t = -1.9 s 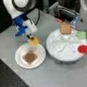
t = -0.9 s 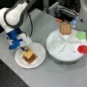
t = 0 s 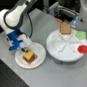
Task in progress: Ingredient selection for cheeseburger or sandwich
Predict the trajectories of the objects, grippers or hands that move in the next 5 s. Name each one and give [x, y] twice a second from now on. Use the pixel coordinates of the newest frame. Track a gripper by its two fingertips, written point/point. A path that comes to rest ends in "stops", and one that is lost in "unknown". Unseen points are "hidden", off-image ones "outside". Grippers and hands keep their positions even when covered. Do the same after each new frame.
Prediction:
yellow cheese slice: [28, 54] [28, 54] [28, 54] [29, 55] [30, 57] [31, 58] stops
gripper: [27, 53]/[27, 53] [26, 53]/[26, 52] [26, 53]/[27, 53] [26, 53]/[27, 53] [25, 53]/[29, 53] [24, 53]/[30, 52] [22, 48]/[28, 48] [26, 41]/[33, 44] [38, 37]/[47, 41] [50, 32]/[59, 36] [57, 32]/[66, 37]

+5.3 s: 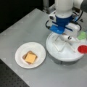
red tomato slice: [83, 49] [83, 49] [83, 49] [83, 49] [83, 49] [83, 49] [83, 49] [83, 49] [84, 48] [84, 45] [83, 41]
gripper: [58, 33]/[69, 38] [61, 35]/[72, 40] [61, 35]/[71, 40] [62, 36]/[72, 41] [61, 37]/[72, 42] [61, 38]/[72, 43] [61, 39]/[72, 44] [61, 40]/[71, 44] [60, 40]/[71, 43] [60, 40]/[71, 43] [60, 42]/[71, 42]

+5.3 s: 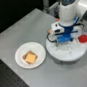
brown bread slice: [55, 32] [53, 33] stops
red tomato slice: [83, 39] [82, 37] stops
gripper: [59, 42]/[71, 41] [59, 43]/[71, 40] [60, 43]/[71, 40] [61, 40]/[72, 37] [58, 34]/[71, 33] [54, 30]/[66, 33] [47, 26]/[56, 32] [42, 20]/[50, 25] [41, 22]/[48, 25] [44, 24]/[49, 23] [45, 27]/[49, 25]

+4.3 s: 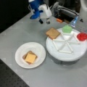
gripper: [43, 24]/[48, 24] [45, 26]/[49, 24] [45, 27]/[50, 26] [47, 28]/[52, 26] [49, 29]/[53, 27] [49, 31]/[53, 28] [49, 32]/[53, 29] [49, 33]/[54, 30] [49, 33]/[54, 31] [50, 33]/[52, 32] [50, 32]/[51, 32]

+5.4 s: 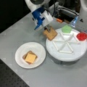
brown bread slice: [50, 33] [49, 34] [47, 36] [45, 33] [42, 36] [36, 41] [32, 45] [31, 50] [31, 52] [31, 53] [31, 53]
gripper: [49, 32]/[50, 32] [48, 33]/[48, 32] [46, 34]/[46, 34] [43, 32]/[44, 32] [41, 35]/[41, 35] [34, 40]/[35, 40] [30, 44]/[31, 44] [29, 49]/[30, 49] [30, 51]/[30, 51] [30, 52]/[30, 52] [30, 52]/[30, 52]

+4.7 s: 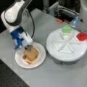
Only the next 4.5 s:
brown bread slice: [31, 53] [31, 53] [30, 54] [30, 54] [30, 54] [33, 56] [35, 58] stops
gripper: [30, 52]/[30, 52] [30, 52]/[30, 52] [29, 53]/[30, 52] [29, 52]/[30, 52] [29, 53]/[29, 52] [28, 53]/[29, 52] [27, 53]/[30, 52] [26, 52]/[30, 51] [23, 47]/[27, 45] [21, 37]/[27, 40]

